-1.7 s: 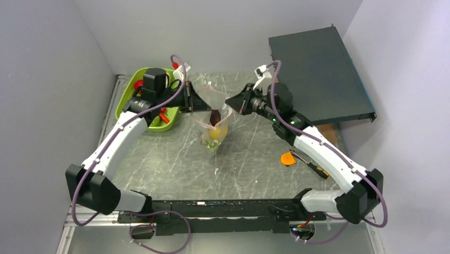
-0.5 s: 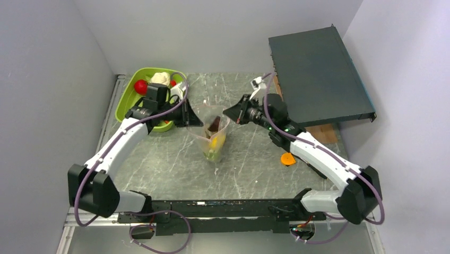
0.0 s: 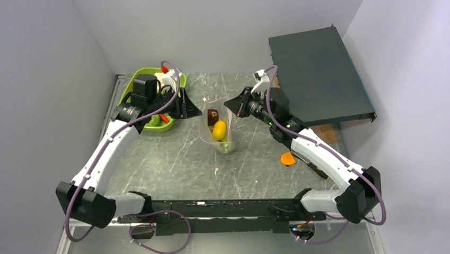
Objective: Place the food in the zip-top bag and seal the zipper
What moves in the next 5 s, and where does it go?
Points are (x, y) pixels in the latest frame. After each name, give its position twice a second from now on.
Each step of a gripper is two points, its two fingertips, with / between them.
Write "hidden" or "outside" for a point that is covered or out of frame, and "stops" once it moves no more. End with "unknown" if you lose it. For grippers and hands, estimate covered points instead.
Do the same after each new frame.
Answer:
clear zip-top bag: (217, 126) (222, 121) (226, 116) stops
red chili pepper: hidden hidden (157, 100) (157, 100) (157, 100) (156, 100) (154, 97) (165, 84) (196, 87) (216, 97) (219, 116)
yellow lemon: (219, 130) (226, 128) (233, 126) stops
dark purple fruit: (213, 117) (220, 115) (227, 112) (230, 109) (229, 109) stops
green grapes: (224, 146) (228, 142) (231, 139) stops
robot's left gripper: (196, 112)/(202, 113) (169, 106)/(183, 107) (141, 115)/(156, 109) (136, 109)/(149, 102) (150, 99)/(161, 97) (152, 102)/(162, 98) (152, 97)/(156, 95) (155, 79)/(159, 78) (201, 89)/(203, 95) (218, 96)/(220, 100) (216, 99)/(224, 107)
robot's right gripper: (225, 102)/(226, 102) (228, 98)/(229, 98) (238, 95)/(238, 95) (240, 95)/(240, 95) (239, 95)/(239, 95) (237, 96)/(237, 96) (237, 96)/(237, 96) (236, 97)/(236, 97) stops

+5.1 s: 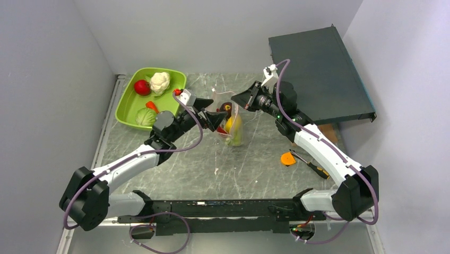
red chili pepper: (219, 123) (219, 123) (219, 121) (218, 116) (222, 114) (223, 115) stops
green cabbage: (146, 117) hidden hidden hidden hidden (146, 117) (146, 117) (146, 117) (147, 117) (146, 115) (155, 89)
robot's left gripper: (213, 100)/(227, 112) (204, 96)/(218, 104) (203, 107)/(214, 111) (211, 108)/(211, 108) (204, 111)/(208, 111) (167, 97)/(185, 97) (136, 108)/(156, 102) (134, 116)/(153, 112) (138, 117)/(153, 113) (143, 116)/(144, 116) (146, 88)/(148, 87)

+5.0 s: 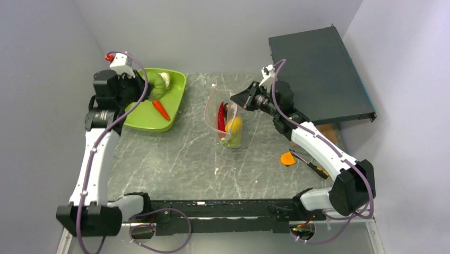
green cabbage: (156, 87) (208, 106) (216, 111) (217, 117) (218, 122) (218, 123) (218, 123) (219, 123) (218, 122) (218, 119) (217, 118)
orange carrot: (160, 109) (160, 109) hidden hidden (160, 109) (160, 109) (160, 109) (159, 110) (155, 101) (148, 83) (159, 83)
robot's left gripper: (150, 86)/(152, 85) (202, 104)/(204, 106) (210, 109)/(213, 109) (206, 103)/(221, 106) (190, 95)/(205, 101) (138, 105)/(156, 96) (149, 110)/(162, 102) (159, 115)/(166, 110) (157, 105)/(157, 104) (141, 88)/(142, 87) (157, 82)/(158, 82)
robot's right gripper: (231, 97)/(232, 97) (231, 95)/(231, 95) (230, 95)/(230, 95) (226, 95)/(227, 95) (227, 95)/(227, 95) (227, 95)/(228, 95) (229, 96)/(229, 96) (229, 97)/(229, 97) (229, 97)/(229, 97) (224, 89)/(225, 90) (221, 98)/(222, 98)

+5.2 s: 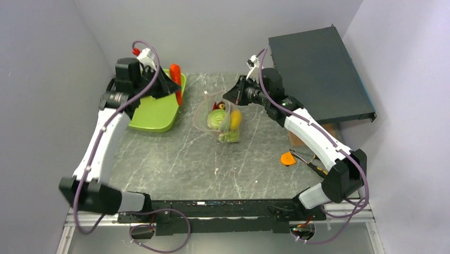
clear zip-top bag: (219, 116) (216, 122) (212, 128) (212, 126) (213, 124) (213, 124) (213, 126) (212, 126) (211, 127) (214, 129) (219, 134)
red chili pepper: (215, 116) hidden hidden hidden hidden (200, 123) hidden (202, 126) (202, 127) (205, 130) (210, 133)
green cabbage: (217, 119) (211, 123) (205, 128) (206, 127) (208, 126) (209, 127) (209, 130) (208, 131) (209, 132) (212, 135) (216, 138)
orange carrot: (176, 83) (189, 91) (202, 99) (206, 111) (210, 126) (212, 138) (212, 141) (212, 142) (212, 144) (216, 147) (220, 151)
yellow lemon: (235, 120) (228, 126) (222, 133) (222, 130) (223, 127) (223, 127) (223, 129) (224, 129) (225, 132) (228, 135) (233, 138)
dark purple fruit: (221, 108) (215, 113) (210, 118) (209, 117) (208, 115) (207, 115) (208, 117) (209, 118) (210, 120) (212, 122) (218, 126)
green grapes: (229, 136) (222, 142) (216, 147) (218, 146) (220, 144) (221, 144) (221, 146) (223, 146) (223, 148) (226, 151) (231, 156)
robot's left gripper: (177, 87)/(179, 87) (211, 117)/(213, 118) (205, 105)/(206, 106) (208, 116)/(215, 118) (208, 119)/(218, 122) (212, 123)/(214, 123) (193, 114)/(209, 118) (139, 106)/(161, 101) (128, 110)/(146, 101) (129, 94)/(144, 85) (135, 97)/(147, 86)
robot's right gripper: (224, 96)/(224, 96) (222, 100)/(222, 100) (215, 96)/(215, 97) (213, 97)/(213, 97) (212, 97)/(212, 97) (212, 97)/(212, 97) (213, 100)/(213, 100) (215, 102)/(215, 102) (215, 103)/(216, 103) (218, 105)/(219, 105) (224, 109)/(224, 109)

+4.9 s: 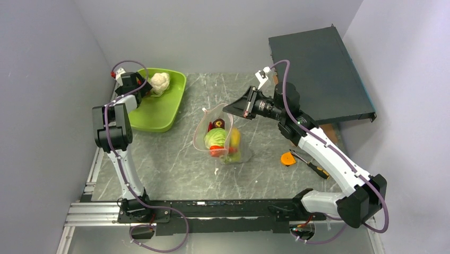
clear zip-top bag: (219, 133) (219, 135) (217, 134) (217, 131) (217, 130) (217, 129) (217, 129) (217, 129) (217, 129) (211, 128) (206, 129)
green cabbage: (216, 138) (216, 140) (215, 139) (215, 134) (215, 132) (216, 131) (216, 131) (216, 130) (216, 131) (210, 138) (205, 142)
orange carrot: (220, 151) (221, 152) (220, 150) (220, 146) (219, 144) (219, 143) (218, 144) (219, 144) (219, 144) (213, 145) (210, 146)
red tomato: (143, 88) hidden (143, 88) (167, 103) (187, 117) (209, 129) (213, 131) (212, 131) (211, 131) (210, 129) (207, 128)
yellow lemon: (233, 138) (231, 138) (230, 137) (229, 132) (229, 129) (229, 128) (229, 127) (230, 127) (230, 127) (222, 135) (215, 139)
green grapes: (231, 156) (230, 155) (228, 155) (229, 149) (228, 147) (228, 146) (228, 145) (229, 145) (229, 145) (218, 151) (212, 154)
robot's left gripper: (135, 97)/(147, 86) (139, 93)/(146, 88) (136, 93)/(144, 88) (161, 110)/(169, 108) (181, 122)/(187, 126) (198, 129)/(205, 131) (193, 125)/(203, 128) (188, 131)/(199, 133) (201, 136)/(202, 136) (197, 123)/(197, 123) (201, 126)/(201, 126)
robot's right gripper: (224, 108)/(224, 108) (224, 110)/(224, 111) (221, 111)/(221, 111) (221, 107)/(221, 107) (220, 106)/(220, 106) (220, 105)/(220, 105) (220, 105)/(220, 105) (220, 106)/(220, 106) (220, 106)/(220, 106) (221, 101)/(221, 101) (212, 108)/(212, 108)

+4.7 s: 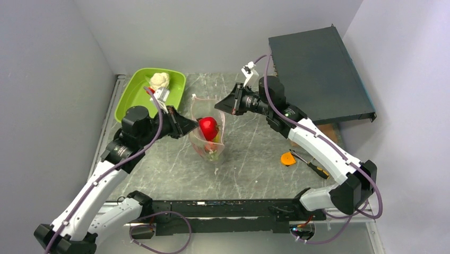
clear zip-top bag: (207, 128) (205, 130) (205, 127) (203, 125) (202, 125) (204, 127) (209, 131) (209, 132) (205, 134) (201, 137) (199, 143)
green cabbage: (206, 142) (203, 143) (202, 139) (199, 139) (198, 139) (202, 140) (208, 141) (204, 139) (199, 141) (195, 142) (192, 144)
orange carrot: (210, 147) (210, 146) (214, 137) (211, 136) (209, 138) (213, 140) (216, 143) (217, 141) (215, 143) (211, 148) (208, 151)
red tomato: (207, 128) (207, 128) (206, 121) (203, 120) (200, 121) (205, 125) (209, 129) (210, 130) (207, 132) (203, 136) (200, 139)
robot's left gripper: (198, 123)/(198, 123) (200, 121)/(200, 121) (198, 120)/(198, 120) (194, 134)/(194, 134) (191, 121)/(191, 121) (192, 124)/(192, 124) (201, 124)/(201, 124) (203, 123)/(203, 123) (201, 124)/(201, 124) (194, 123)/(200, 121) (189, 122)/(197, 117)
robot's right gripper: (216, 105)/(216, 105) (208, 104)/(208, 104) (208, 108)/(209, 108) (211, 114)/(212, 114) (213, 99)/(213, 99) (213, 104)/(213, 103) (208, 109)/(208, 109) (203, 115)/(203, 115) (199, 116)/(199, 116) (198, 118)/(199, 118) (196, 124)/(197, 124)

